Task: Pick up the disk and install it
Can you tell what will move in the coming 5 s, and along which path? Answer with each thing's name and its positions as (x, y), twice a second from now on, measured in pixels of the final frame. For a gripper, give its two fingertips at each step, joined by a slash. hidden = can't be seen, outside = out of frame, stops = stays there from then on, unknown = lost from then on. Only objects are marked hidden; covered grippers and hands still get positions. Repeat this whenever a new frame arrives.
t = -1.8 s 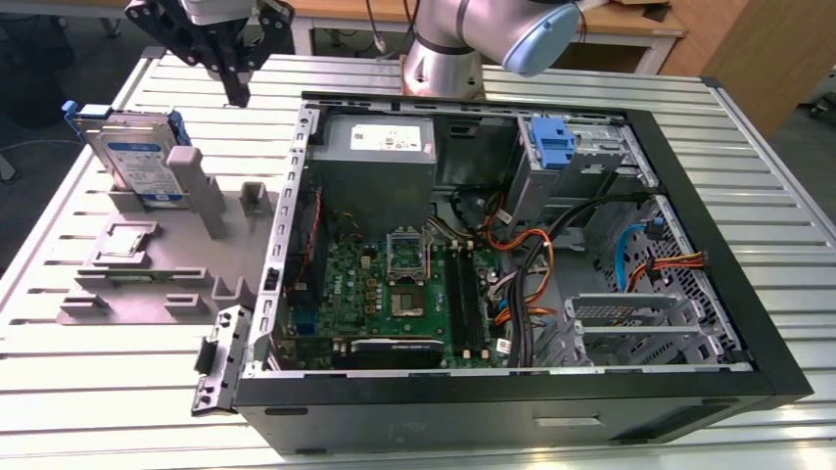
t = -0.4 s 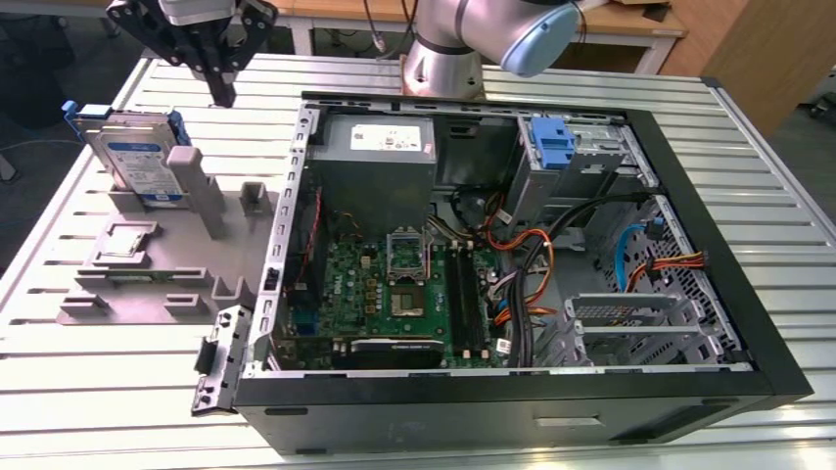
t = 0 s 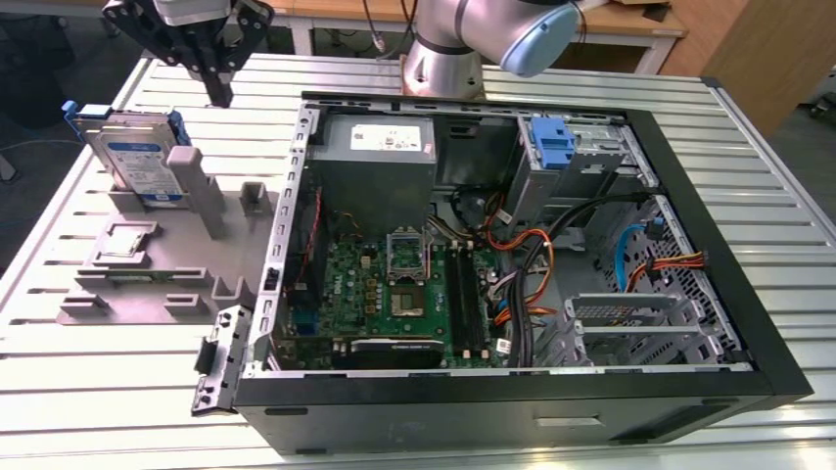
black robot gripper: (217, 106)/(226, 106) (216, 106)/(225, 106) (216, 106)/(225, 106) (216, 106)/(225, 106) (210, 106)/(219, 106) (204, 106)/(213, 106) (198, 105)/(207, 106) (194, 104)/(203, 106) (192, 104)/(201, 106) stops

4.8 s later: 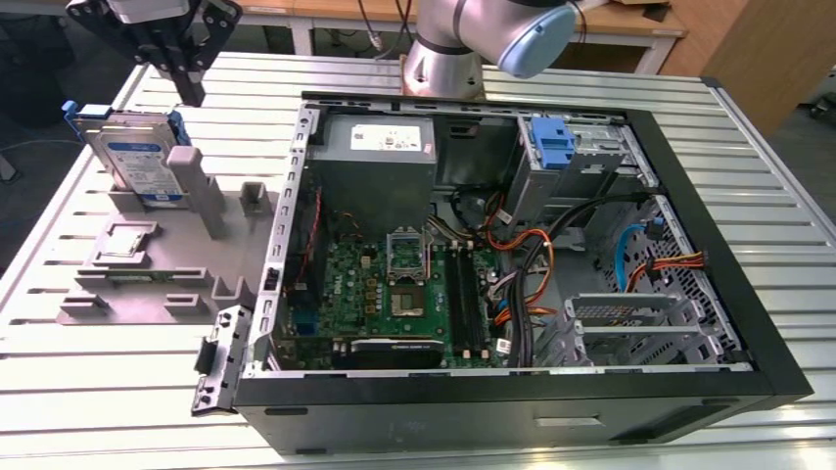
black robot gripper: (188, 104)/(197, 106) (182, 104)/(191, 105) (175, 104)/(184, 105) (168, 104)/(177, 104) (151, 102)/(160, 102) (137, 98)/(146, 98) (134, 97)/(143, 97) (133, 97)/(142, 97) (131, 97)/(141, 97) (128, 97)/(137, 97) (124, 97)/(133, 97)

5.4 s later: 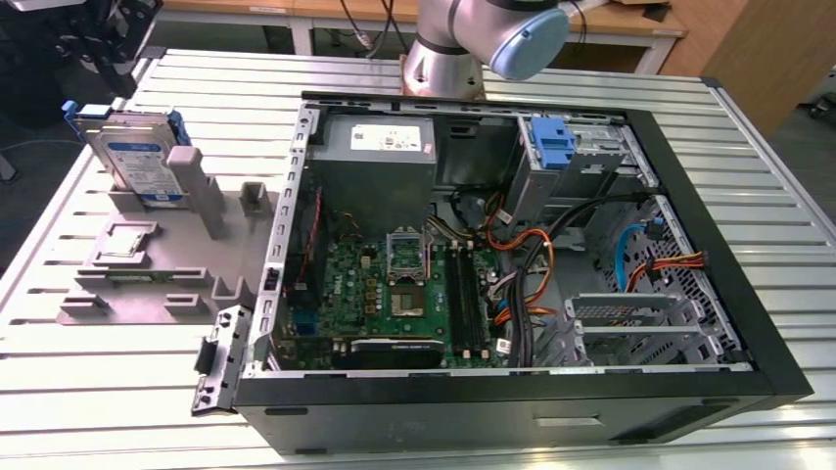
black robot gripper: (120, 97)/(129, 97) (114, 97)/(124, 97) (109, 96)/(118, 96) (105, 96)/(114, 96) (101, 95)/(110, 95) (97, 94)/(106, 94) (90, 94)/(99, 94) (84, 93)/(93, 93) (78, 93)/(87, 93) stops

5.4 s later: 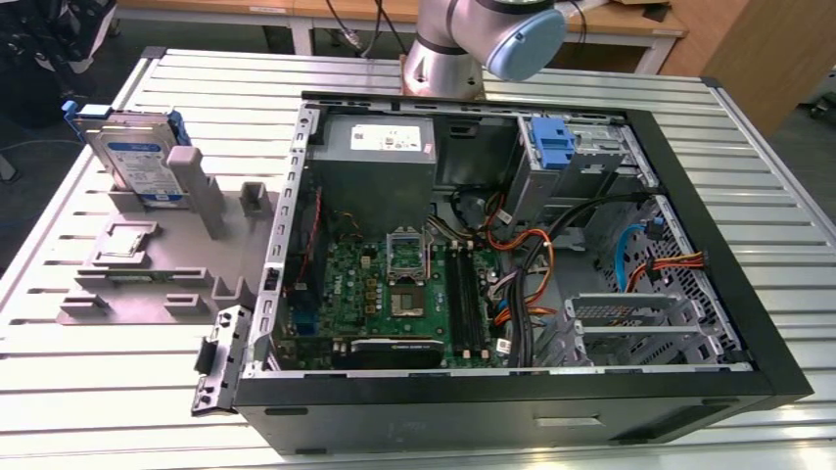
black robot gripper: (72, 93)/(81, 93) (67, 93)/(76, 93) (63, 93)/(72, 93) (58, 93)/(67, 93) (55, 93)/(64, 93) (53, 93)/(63, 93) (52, 93)/(61, 93) (53, 91)/(62, 91) (55, 88)/(64, 88) (58, 86)/(67, 86) (61, 83)/(70, 83)

